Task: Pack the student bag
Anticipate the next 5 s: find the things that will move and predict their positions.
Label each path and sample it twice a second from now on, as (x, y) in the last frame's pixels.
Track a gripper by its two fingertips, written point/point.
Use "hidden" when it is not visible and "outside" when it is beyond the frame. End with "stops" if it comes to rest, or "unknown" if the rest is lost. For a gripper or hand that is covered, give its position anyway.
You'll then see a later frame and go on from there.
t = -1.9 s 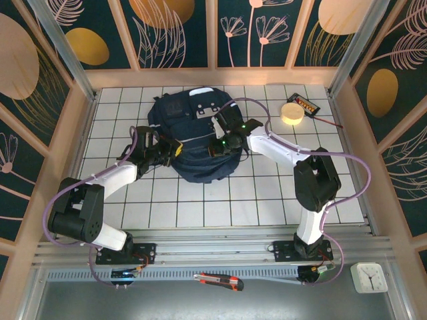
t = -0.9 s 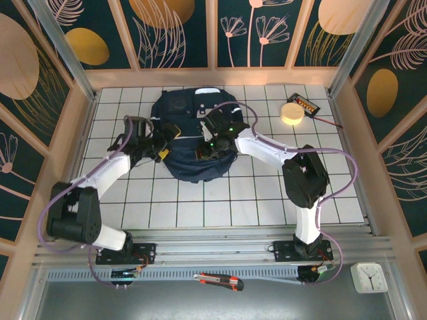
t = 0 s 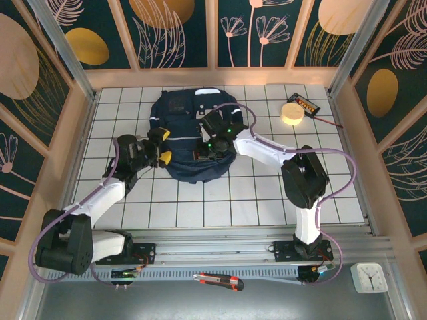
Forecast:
left gripper: (169, 133)/(171, 153) (178, 133)/(178, 152) (182, 139)/(181, 154) (182, 149)/(181, 152) (183, 149)/(182, 151) (180, 144)/(178, 148) (175, 139)/(169, 150) (182, 135)/(178, 148) (184, 136)/(181, 149) (186, 140)/(182, 153) (188, 143)/(185, 154)
right gripper: (195, 157)/(195, 155) (195, 157)/(195, 155) (194, 158)/(194, 156) (194, 158)/(194, 156) (205, 159)/(205, 157) (203, 157)/(203, 155) (192, 159)/(192, 157) stops

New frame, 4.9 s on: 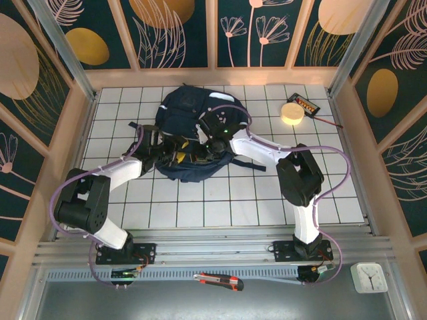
left gripper: (188, 142)/(185, 154) (187, 146)/(185, 152) (186, 149)/(185, 151) (185, 147)/(184, 149) (184, 145)/(182, 150) (182, 148)/(177, 165) (180, 142)/(177, 158) (186, 141)/(183, 156) (189, 147)/(187, 155) (190, 152)/(189, 154) (189, 153)/(188, 155)
right gripper: (191, 159)/(191, 157) (193, 161)/(193, 159) (197, 162)/(197, 160) (201, 161)/(201, 159) (201, 160)/(201, 158) (199, 162)/(199, 160) (198, 163)/(198, 161) (195, 162)/(195, 160) (194, 162)/(194, 160) stops

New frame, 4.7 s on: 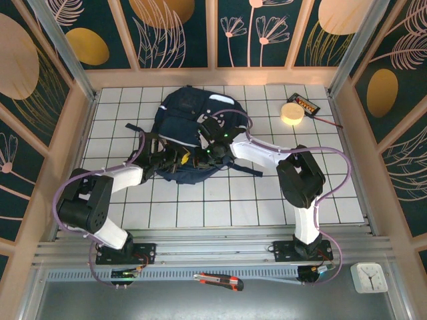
left gripper: (189, 153)/(189, 155) (188, 153)/(187, 155) (188, 151)/(187, 153) (189, 149)/(189, 151) (190, 148)/(189, 150) (190, 149)/(189, 151) (192, 147)/(188, 153) (185, 136)/(168, 149) (155, 127)/(127, 131) (131, 137)/(109, 138) (133, 142)/(112, 142)
right gripper: (194, 163)/(194, 161) (195, 166)/(195, 164) (200, 165)/(200, 163) (208, 160)/(208, 158) (217, 154)/(217, 152) (217, 157)/(217, 155) (220, 158)/(224, 150) (239, 140)/(253, 128) (272, 109)/(295, 98) (294, 124)/(316, 119) (285, 136)/(306, 129)

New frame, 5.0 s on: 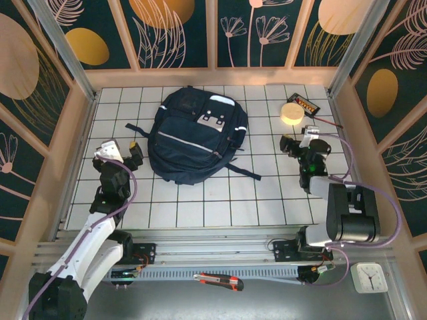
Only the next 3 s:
left gripper: (133, 142)/(112, 142) (138, 143)/(110, 147) (141, 142)/(109, 148) (144, 140)/(111, 143) (143, 141)/(111, 145) (142, 142)/(110, 146) (141, 143)/(110, 146)
right gripper: (285, 136)/(306, 129) (285, 138)/(306, 132) (286, 140)/(306, 133) (286, 139)/(306, 133) (285, 140)/(306, 135) (283, 142)/(307, 139) (284, 142)/(307, 140)

